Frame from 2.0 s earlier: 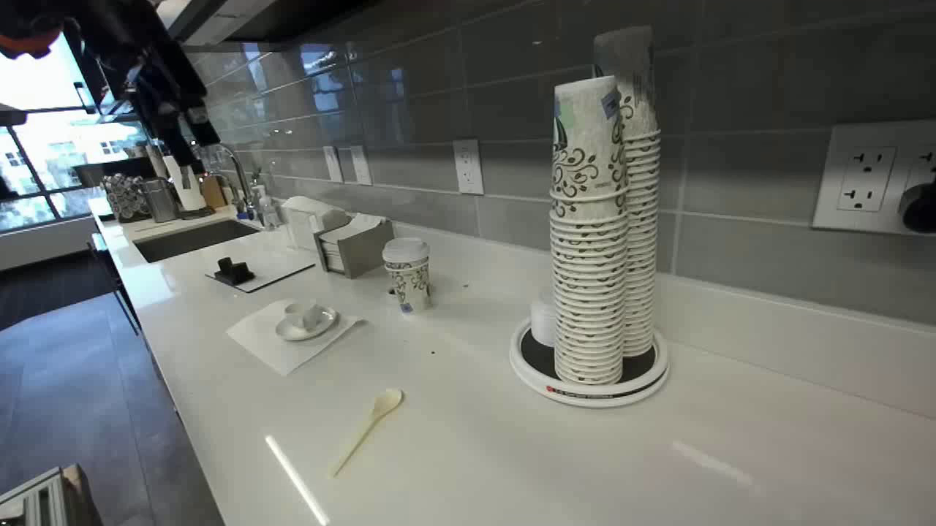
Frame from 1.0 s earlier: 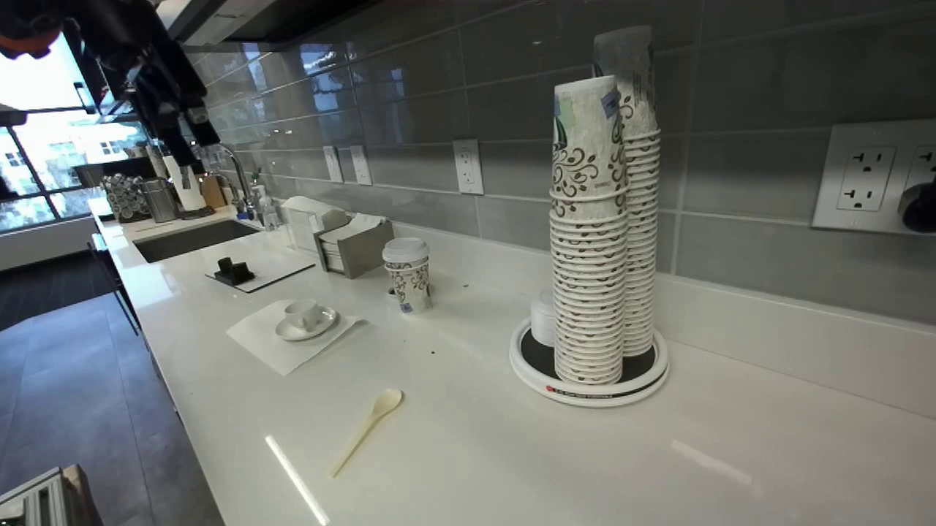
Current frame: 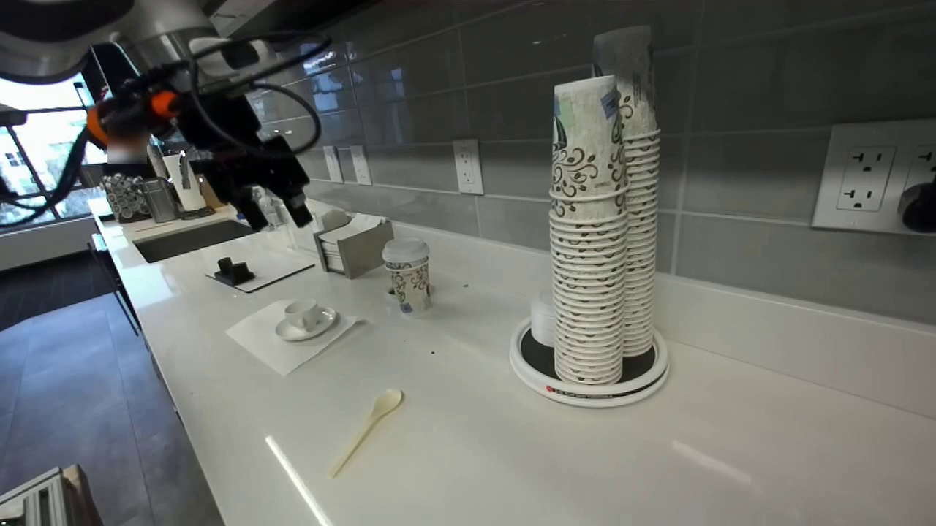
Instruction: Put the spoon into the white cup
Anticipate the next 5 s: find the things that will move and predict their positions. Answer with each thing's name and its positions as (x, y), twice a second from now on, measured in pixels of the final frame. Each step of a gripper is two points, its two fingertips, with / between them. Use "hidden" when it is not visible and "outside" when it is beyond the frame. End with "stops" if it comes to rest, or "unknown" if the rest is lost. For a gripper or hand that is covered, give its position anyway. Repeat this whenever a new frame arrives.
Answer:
cream plastic spoon: (369, 430) (369, 430) (369, 430) (369, 430) (369, 430) (369, 430) (369, 430) (369, 430) (368, 428) (358, 414) (321, 373)
gripper: (305, 225)/(265, 229) (357, 304)/(314, 293) (388, 368)/(344, 348) (390, 365)/(346, 346) (381, 384)/(338, 365) (384, 414)/(341, 392) (389, 432)/(346, 412) (383, 432)/(356, 421) (378, 428)/(366, 423) (368, 408)/(360, 406) (333, 351)/(325, 351)

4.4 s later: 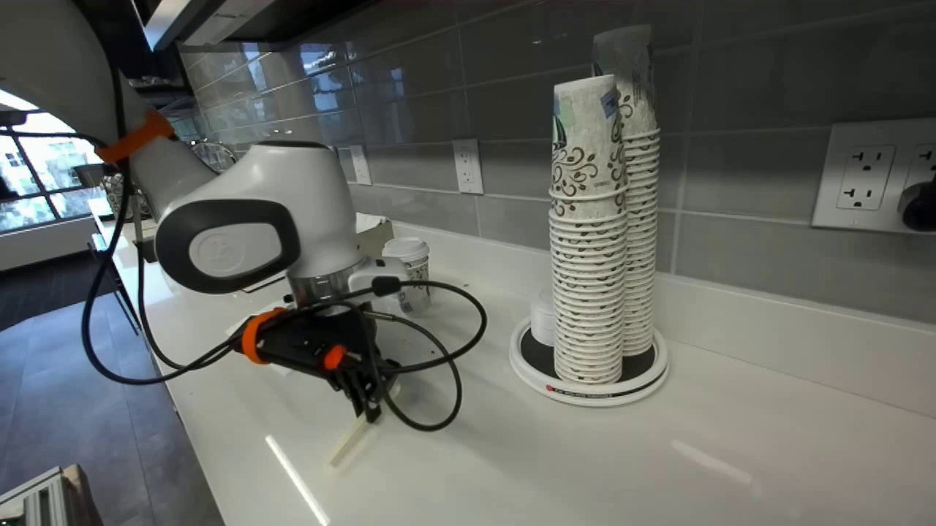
cream plastic spoon: (366, 422) (329, 381) (291, 340) (257, 305) (255, 305) (259, 303) (268, 304) (278, 306) (287, 310) (290, 322) (292, 330)
gripper: (373, 419)/(365, 417) (337, 358)/(329, 358) (317, 326)/(309, 328) (268, 304)/(260, 307) (268, 304)/(261, 308) (270, 302)/(262, 305) (278, 303)/(271, 306) (284, 303)/(277, 306) (290, 304)/(283, 307) (299, 295)/(275, 305) (302, 282)/(267, 296)

